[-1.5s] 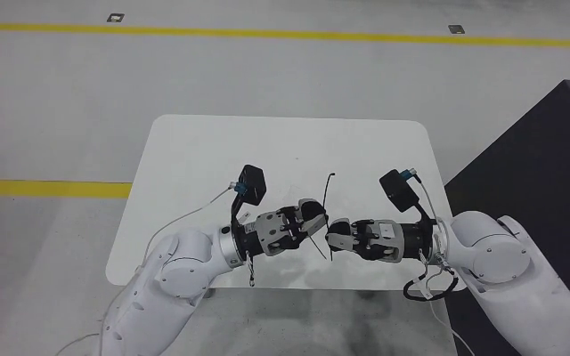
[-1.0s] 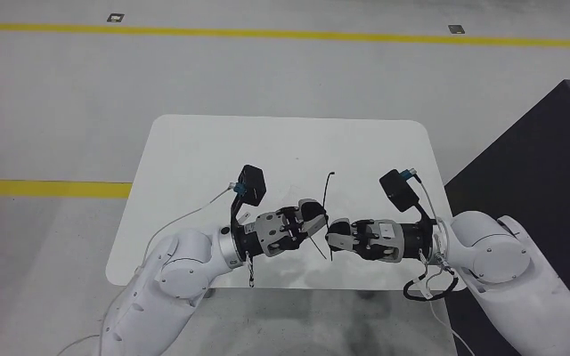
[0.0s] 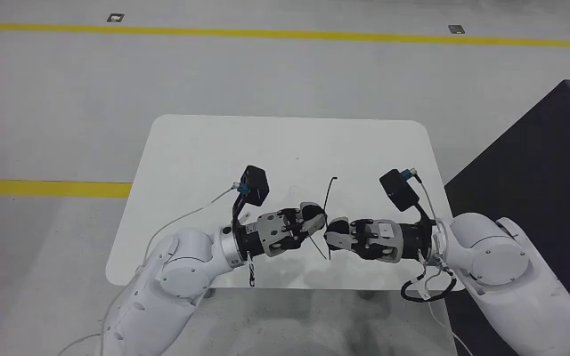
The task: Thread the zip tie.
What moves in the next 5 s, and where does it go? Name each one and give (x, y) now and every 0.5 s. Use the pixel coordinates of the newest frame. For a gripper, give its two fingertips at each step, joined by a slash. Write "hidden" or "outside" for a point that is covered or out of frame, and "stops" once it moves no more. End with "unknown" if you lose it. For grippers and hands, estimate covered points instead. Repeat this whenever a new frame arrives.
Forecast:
black zip tie: (326, 199) (329, 204) (331, 208) (332, 210) (331, 206) (329, 202) stops
black zip tie: (328, 234) (336, 230) (343, 226) (346, 222) (342, 219) (338, 216) stops
robot's right gripper: (322, 238)/(322, 238) (326, 233)/(326, 233) (332, 228)/(332, 228) (351, 215)/(350, 215) (357, 210)/(357, 210) (369, 220)/(357, 194) (360, 237)/(329, 215) (347, 230)/(329, 221) (340, 225)/(325, 218) (339, 218)/(327, 214) (335, 215)/(328, 213)

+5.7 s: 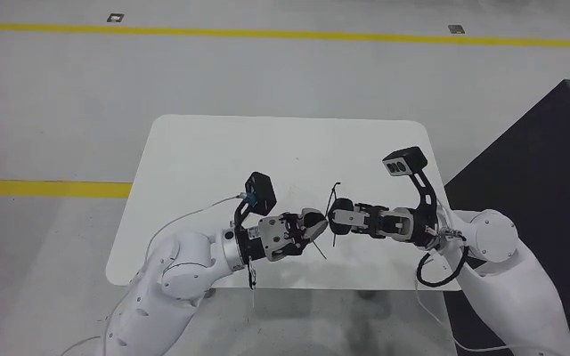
black zip tie: (329, 203) (329, 202) (329, 203) (332, 210) (330, 219) (330, 217) (336, 218) (343, 218) (346, 219) (346, 216) (335, 200)
black zip tie: (336, 217) (337, 218) (341, 218) (351, 218) (356, 216) (350, 213) (351, 212) (352, 211) (354, 213) (354, 213) (335, 199)
robot's left gripper: (328, 222)/(328, 222) (328, 221)/(328, 222) (328, 220)/(328, 221) (328, 221)/(329, 222) (330, 227)/(330, 227) (328, 223)/(328, 223) (328, 221)/(328, 221) (312, 202)/(333, 247) (268, 168)/(285, 200) stops
robot's right gripper: (331, 217)/(327, 216) (332, 217)/(328, 216) (333, 216)/(333, 216) (343, 210)/(343, 210) (353, 208)/(352, 208) (345, 208)/(345, 208) (343, 208)/(343, 208) (345, 208)/(344, 208) (361, 214)/(361, 214) (350, 209)/(350, 208) (328, 199)/(328, 199)

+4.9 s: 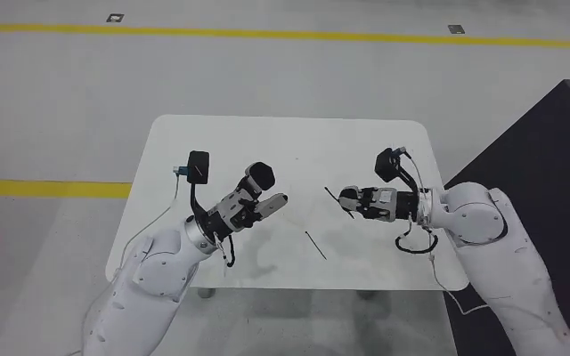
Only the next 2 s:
black zip tie: (339, 203) (315, 186) (309, 193) (303, 201) (297, 208)
black zip tie: (340, 202) (315, 185) (309, 192) (303, 198) (297, 205)
robot's right gripper: (336, 202)/(336, 201) (311, 183)/(311, 183) (296, 199)/(296, 199) (292, 185)/(307, 165) (334, 176)/(339, 170)

